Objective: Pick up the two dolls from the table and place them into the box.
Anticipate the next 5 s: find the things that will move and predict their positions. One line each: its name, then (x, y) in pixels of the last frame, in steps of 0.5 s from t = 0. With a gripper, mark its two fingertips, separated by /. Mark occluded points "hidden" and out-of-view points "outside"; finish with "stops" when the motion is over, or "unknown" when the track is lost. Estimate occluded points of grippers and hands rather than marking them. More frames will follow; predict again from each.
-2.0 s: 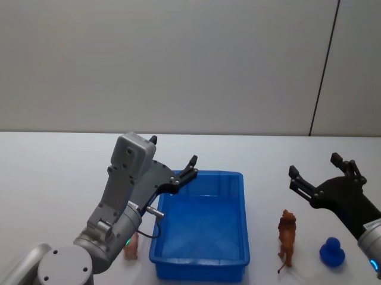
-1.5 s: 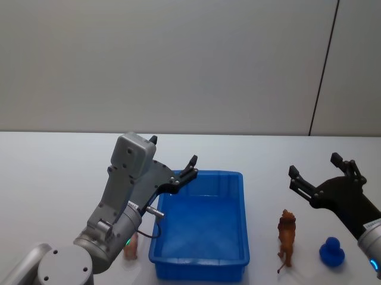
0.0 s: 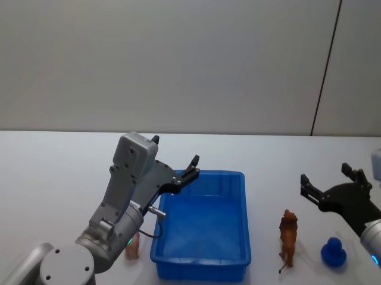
blue rubber duck: (332, 252) (332, 252) (332, 252) (332, 252) (332, 252) (329, 247) (319, 228) (291, 199) (254, 192) (219, 208) (199, 221)
robot's right gripper: (300, 181)/(338, 169) (305, 204)/(342, 192) (314, 225)/(351, 213) (317, 242)/(351, 230) (318, 245)/(337, 238) (318, 242)/(327, 238) (312, 217)/(319, 214) (283, 184)/(289, 181) (239, 187)/(244, 184) (208, 199)/(212, 196) (195, 203)/(212, 192)

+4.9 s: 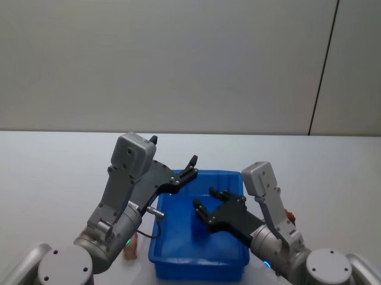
blue rubber duck: (201, 222) (190, 219) (181, 216) stops
brown toy lion: (287, 237) (287, 237) (287, 237) (287, 237) (287, 237) (287, 237) (287, 237) (286, 236) (283, 226) (270, 200) (234, 200)
robot's right gripper: (196, 203)/(209, 193) (204, 203)/(232, 186) (233, 203)/(267, 187) (261, 214)/(297, 201) (272, 233)/(309, 221) (271, 247)/(308, 236) (265, 246)/(302, 237) (272, 242)/(294, 237) (274, 233)/(287, 231) (263, 206)/(276, 203) (227, 195)/(239, 190)

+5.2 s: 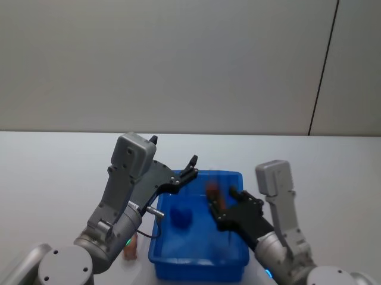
brown toy lion: (218, 204) (211, 216) (208, 221) stops
robot's left gripper: (154, 138)/(192, 156) (154, 138)/(192, 156) (154, 138)/(192, 156) (154, 138)/(192, 156) (146, 142)/(185, 158) (130, 163)/(168, 174) (116, 191)/(153, 200) (107, 213)/(145, 220) (102, 228)/(139, 234) (100, 232)/(137, 238) (104, 231)/(137, 237)
robot's right gripper: (210, 199)/(225, 193) (197, 207)/(229, 195) (229, 203)/(265, 192) (260, 203)/(299, 194) (271, 203)/(310, 195) (274, 204)/(314, 195) stops

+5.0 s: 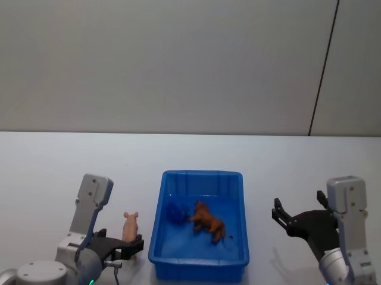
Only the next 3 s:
brown toy lion: (208, 221) (208, 221) (208, 221) (208, 221) (209, 221) (211, 219) (214, 217)
pink toy pig: (130, 236) (129, 232) (130, 222) (134, 199) (150, 190) (182, 213) (183, 230)
robot's left gripper: (104, 231)/(137, 237) (116, 233)/(133, 236) (121, 226)/(134, 228) (122, 200)/(136, 204) (138, 170)/(151, 176) (163, 156)/(183, 169) (187, 152)/(216, 178)

